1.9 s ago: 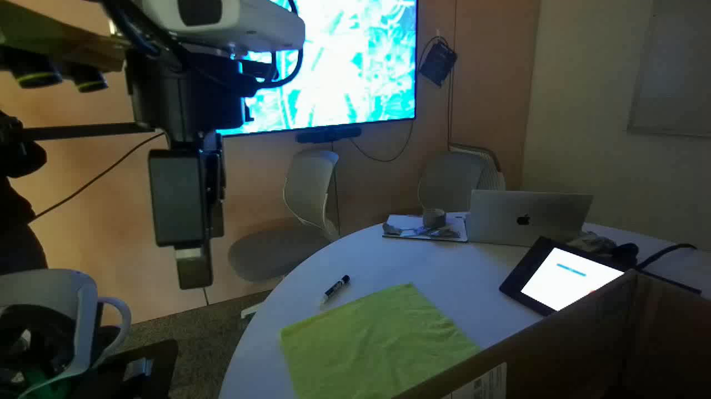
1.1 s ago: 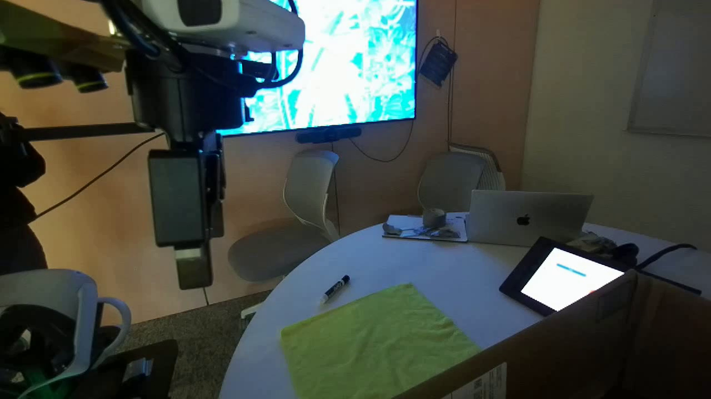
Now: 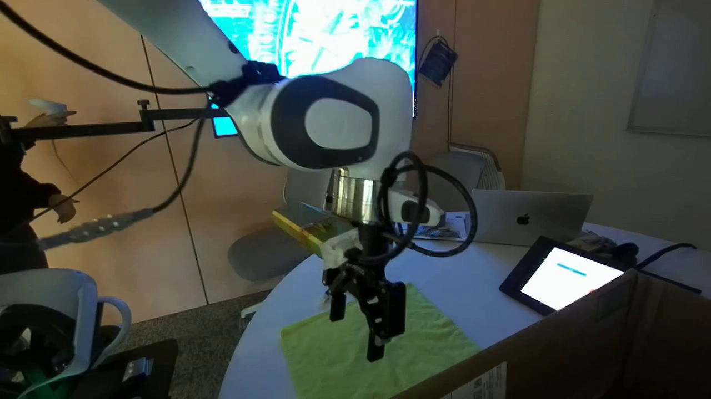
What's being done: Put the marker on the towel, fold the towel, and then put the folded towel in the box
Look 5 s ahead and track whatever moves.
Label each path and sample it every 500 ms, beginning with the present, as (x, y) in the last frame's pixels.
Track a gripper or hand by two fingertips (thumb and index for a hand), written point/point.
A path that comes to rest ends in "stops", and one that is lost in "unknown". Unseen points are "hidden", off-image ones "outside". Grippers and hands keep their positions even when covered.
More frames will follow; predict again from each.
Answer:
black and white marker: (334, 290) (334, 290) (334, 290) (334, 290) (334, 290) (334, 290) (335, 291) (338, 294) (345, 293) (372, 288) (383, 297)
human hand on the left: (57, 114)/(66, 120) (71, 114)/(81, 120) (77, 110)/(87, 111) (73, 105)/(82, 107) (71, 110)/(80, 114) (71, 116)/(81, 121) (66, 116)/(75, 121) (55, 115)/(64, 120) (57, 114)/(66, 119) (59, 110)/(69, 115) (50, 111)/(60, 116)
human hand on the right: (76, 203)/(69, 219) (78, 219)/(71, 233) (79, 226)/(72, 238) (78, 224)/(71, 236) (76, 223)/(69, 236) (76, 224)/(69, 236) stops
gripper: (374, 358)/(338, 322) (398, 345)/(361, 322) (395, 322)/(364, 306) (371, 305)/(345, 291) (352, 296)/(329, 281) (353, 309)/(328, 294) (348, 305)/(331, 295) (338, 303)/(333, 301) (342, 304)/(337, 301) (371, 298)/(366, 295) (405, 312)/(399, 308)

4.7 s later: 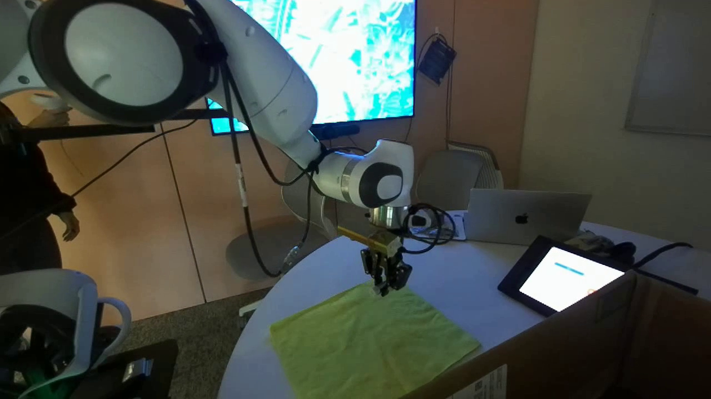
black and white marker: (383, 286) (383, 302) (382, 318) (377, 340) (379, 341) hidden hidden hidden hidden hidden (379, 341)
human hand on the left: (59, 109)/(69, 113) (45, 112)/(55, 117) (31, 115)/(41, 121) (36, 127)/(45, 135) (18, 106)/(28, 114) outside outside outside outside outside outside
gripper: (386, 297)/(379, 293) (405, 325)/(398, 320) (382, 332)/(376, 327) (376, 354)/(365, 343) (385, 367)/(360, 340) (368, 345)/(345, 317) (364, 377)/(345, 338) outside/(363, 362) outside/(347, 370) outside/(340, 383) outside

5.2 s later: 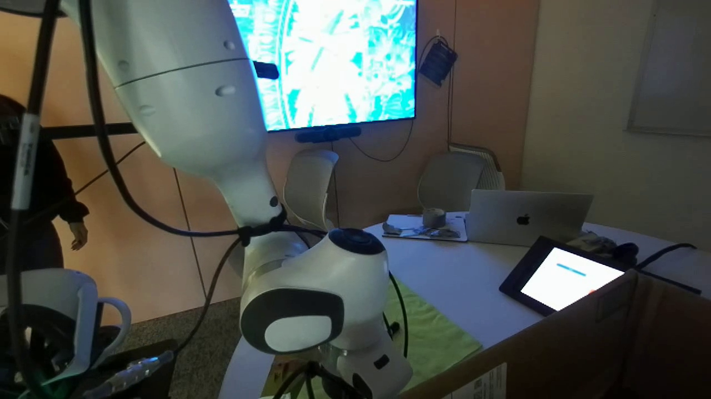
yellow-green towel: (368, 345) (368, 346) (369, 347) (368, 347) (366, 347) (365, 346) (361, 340) (356, 331) stops
human hand on the left: outside outside outside outside outside (33, 129)/(44, 139) (45, 119)/(55, 126) (49, 105)/(60, 109) (50, 100)/(63, 104) (51, 100)/(63, 103) (56, 101)/(68, 105)
gripper: outside outside outside outside (326, 398)/(324, 390) (324, 377)/(320, 369) (319, 354)/(316, 350) (307, 329)/(303, 325) (311, 306)/(306, 303) (320, 319)/(302, 307) (348, 303)/(318, 286)

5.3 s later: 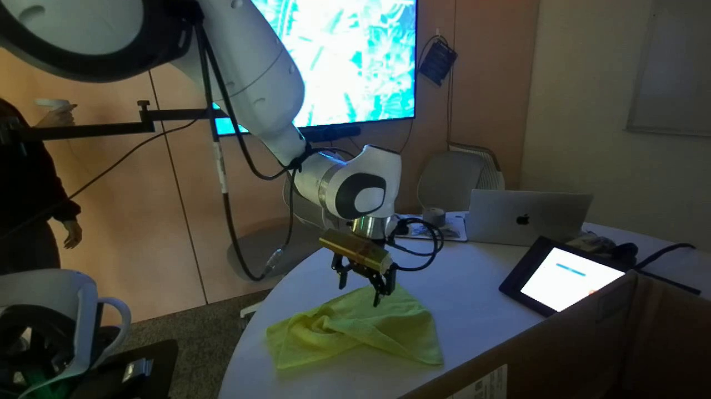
yellow-green towel: (353, 329) (353, 329) (353, 329) (353, 329) (353, 329) (351, 329) (350, 329) (344, 328) (332, 325) (322, 321) (321, 321)
human hand on the left: (62, 110)/(73, 114) (61, 124)/(71, 132) (62, 136)/(72, 142) (63, 144)/(73, 150) (63, 142)/(73, 148) (62, 131)/(73, 136) (61, 120)/(72, 124) (60, 110)/(70, 114) (56, 100)/(66, 105) (49, 88)/(60, 93) (59, 100)/(70, 103)
gripper: (375, 304)/(344, 288) (426, 321)/(394, 301) (433, 350)/(404, 324) (427, 374)/(401, 345) (427, 377)/(401, 347) (422, 373)/(410, 358) (412, 361)/(407, 356) (398, 337)/(394, 333) (377, 317)/(372, 314) (360, 294)/(355, 292) (329, 276)/(325, 275)

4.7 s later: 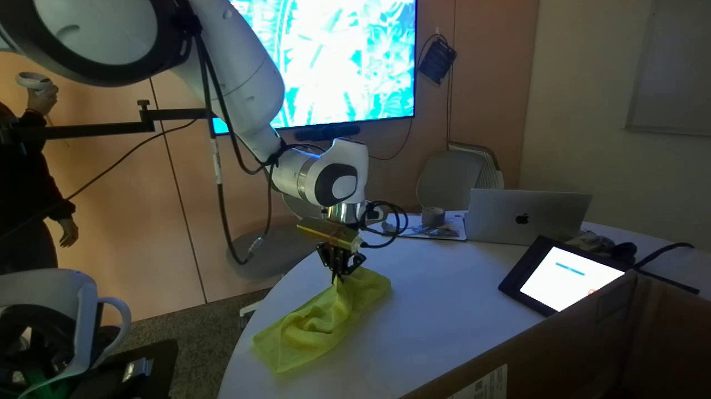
yellow-green towel: (321, 320) (320, 321) (339, 321) (360, 320) (378, 323) (393, 330) (407, 336) (413, 339) (414, 339) (418, 339) (422, 339)
human hand on the left: (46, 86)/(57, 91) (71, 111)/(82, 114) (76, 123)/(86, 127) (79, 134)/(90, 139) (72, 135)/(82, 140) (54, 125)/(64, 130) (36, 116)/(47, 120) (27, 110)/(39, 115) (27, 110)/(38, 115) (34, 116)/(44, 120) (40, 121)/(50, 126)
gripper: (341, 284)/(336, 282) (333, 279)/(330, 277) (350, 293)/(347, 290) (378, 300)/(375, 297) (426, 328)/(422, 324) (446, 337)/(427, 321) (418, 323)/(393, 303) (370, 338)/(345, 318) (346, 337)/(320, 319) (365, 338)/(337, 324) (378, 340)/(350, 326)

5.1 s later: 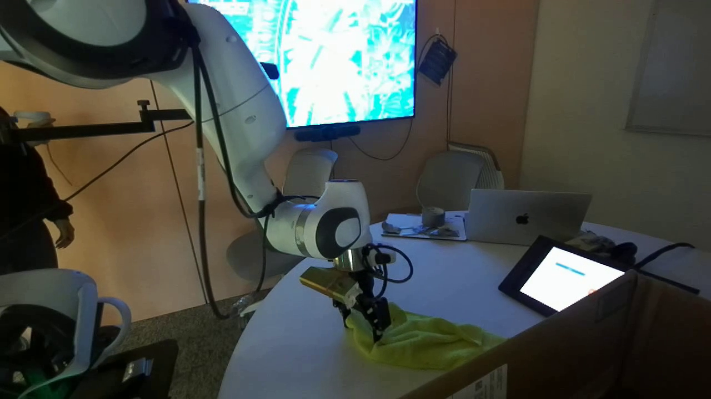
yellow-green towel: (422, 339) (418, 338) (415, 336) (418, 338) (427, 340) (435, 343) (437, 346) (438, 349) (437, 350) (432, 349) (426, 350)
human hand on the left: (41, 122)/(51, 126) (36, 108)/(46, 111) (30, 93)/(41, 95) (37, 95)/(48, 97) (52, 107)/(62, 110) (67, 119)/(77, 123) (71, 121)/(81, 126) (74, 123)/(85, 129) (73, 122)/(83, 128) (67, 120)/(77, 128) (62, 124)/(73, 132)
gripper: (378, 340)/(350, 326) (369, 337)/(357, 330) (349, 317)/(346, 316) (359, 298)/(354, 296) (383, 302)/(377, 300) (417, 310)/(411, 307) (441, 333)/(435, 330) (446, 350)/(430, 339) (460, 346)/(427, 324) (444, 346)/(414, 323) (429, 344)/(402, 321)

